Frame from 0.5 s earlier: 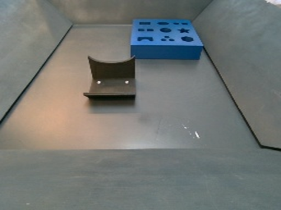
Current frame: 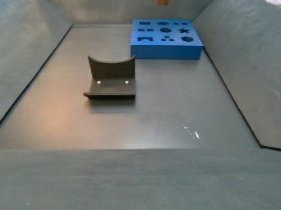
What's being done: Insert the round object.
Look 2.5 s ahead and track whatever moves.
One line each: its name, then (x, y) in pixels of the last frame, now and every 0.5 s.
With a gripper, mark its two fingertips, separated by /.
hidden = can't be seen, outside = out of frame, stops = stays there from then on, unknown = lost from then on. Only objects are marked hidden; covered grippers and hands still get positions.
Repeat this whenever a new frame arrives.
brown cylindrical peg: (162, 2) (164, 9) (165, 15) (167, 16) (166, 20) (163, 25)
robot gripper: outside outside (159, 8)/(174, 8) (161, 12)/(176, 12) (159, 18)/(173, 18) (156, 25)/(170, 25)

